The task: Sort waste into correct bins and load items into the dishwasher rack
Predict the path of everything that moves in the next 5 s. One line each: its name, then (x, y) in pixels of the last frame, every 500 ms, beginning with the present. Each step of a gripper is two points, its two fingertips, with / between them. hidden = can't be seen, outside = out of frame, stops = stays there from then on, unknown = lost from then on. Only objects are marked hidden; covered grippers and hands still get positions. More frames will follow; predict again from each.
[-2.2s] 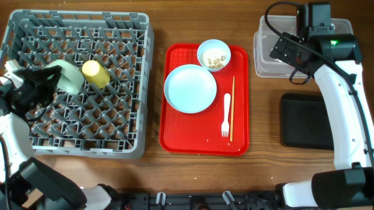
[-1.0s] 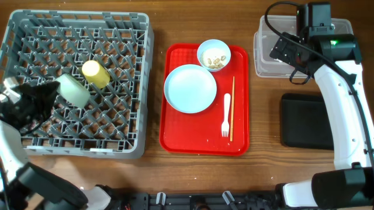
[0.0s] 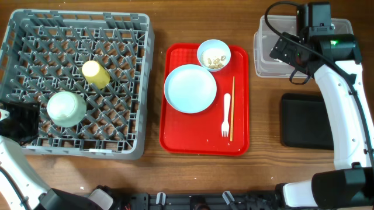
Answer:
light blue plate: (190, 89) (190, 89) (190, 89) (190, 89) (190, 89) (190, 89) (186, 85) (187, 90) (181, 84) (169, 75) (179, 70)
robot's left gripper: (38, 114)/(40, 106) (91, 98)/(99, 89) (149, 105)/(176, 102) (177, 68)/(203, 68) (204, 93)/(222, 98) (204, 96)/(216, 100) (206, 97)/(211, 99) (211, 99)/(211, 100) (205, 93)/(205, 93) (188, 69)/(188, 70) (163, 44)/(163, 44)

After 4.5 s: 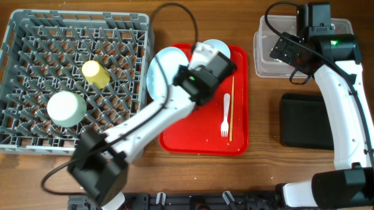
light blue plate: (169, 75) (179, 70) (188, 87) (189, 92) (189, 92) (187, 93) (185, 93) (182, 92) (178, 90) stops
robot's left gripper: (188, 69)/(188, 70) (163, 44)/(163, 44) (161, 44)/(177, 44) (207, 90)/(222, 93) (209, 98)/(219, 102) (210, 105)/(213, 106) (208, 105)/(208, 105) (203, 100)/(203, 100) (200, 92)/(200, 92) (187, 91)/(208, 97) (68, 88)/(97, 64)

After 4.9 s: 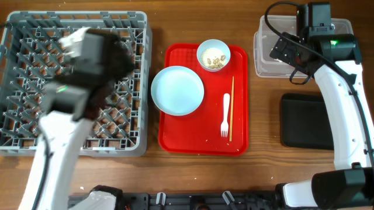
robot's left gripper: (92, 74)/(123, 56) (55, 116)/(79, 87) (68, 114)/(91, 86) (123, 87)/(151, 73) (204, 44)/(233, 50) (214, 49)/(234, 65) (212, 75)/(223, 85) (214, 79)/(220, 84) (219, 80)/(222, 83) (222, 76)/(223, 76) (218, 74)/(227, 82)
robot's right gripper: (281, 50)/(312, 65) (246, 28)/(271, 42) (199, 55)/(224, 55) (230, 50)/(257, 60) (289, 43)/(310, 64) stops

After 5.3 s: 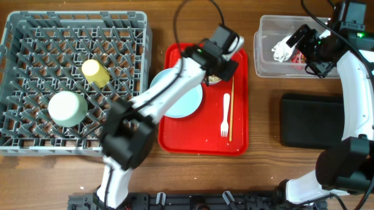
small light blue bowl: (211, 68) (211, 68) (211, 68) hidden (211, 68) (211, 68) (214, 73) (225, 75) (286, 84) (318, 106) (321, 108)
rice and food scraps: (212, 72) (212, 72) (212, 72) hidden hidden hidden hidden hidden (302, 90) (321, 108) (321, 116)
robot's left gripper: (218, 60)/(232, 69) (112, 45)/(142, 33) (67, 86)/(94, 64) (63, 105)/(93, 82) stops
robot's right gripper: (289, 43)/(310, 64) (289, 39)/(306, 63) (183, 60)/(213, 59) (176, 64)/(203, 64) (188, 68)/(200, 68) (191, 70)/(199, 70) (197, 71)/(197, 71) (207, 72)/(208, 72) (274, 71)/(275, 72) (316, 87)/(316, 87) (322, 96)/(322, 96)

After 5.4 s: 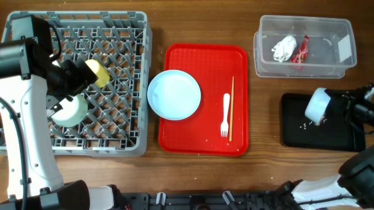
small light blue bowl: (318, 106) (317, 106) (316, 105) (319, 99) (321, 94) (314, 96) (309, 95) (276, 89) (228, 108) (196, 131) (194, 132)
robot's right gripper: (326, 91)/(326, 91) (324, 94)/(324, 94) (329, 91)/(329, 91) (332, 88)/(332, 89) (335, 83)/(335, 83) (330, 86)/(330, 87) (319, 84)/(319, 84) (301, 77)/(301, 77) (198, 108)/(198, 108) (179, 120)/(190, 121) (264, 53)/(290, 70)

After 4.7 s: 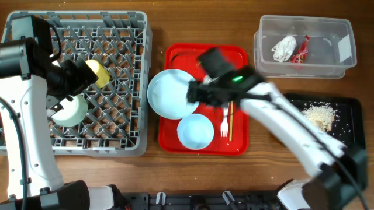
small light blue bowl: (195, 132) (194, 132) (194, 132) (194, 132) (194, 132) (194, 132) (191, 134) (183, 118) (174, 100) hidden (85, 12)
robot's left gripper: (63, 104)/(93, 82) (63, 104)/(93, 82) (102, 93)/(126, 71) (200, 134)/(232, 141) (205, 139)/(220, 147) (203, 138)/(213, 143) (201, 142)/(203, 143) (204, 134)/(204, 134) (163, 88)/(163, 88) (112, 27)/(112, 27) outside
robot's right gripper: (188, 93)/(212, 97) (302, 51)/(326, 74) (306, 52)/(329, 75) stops

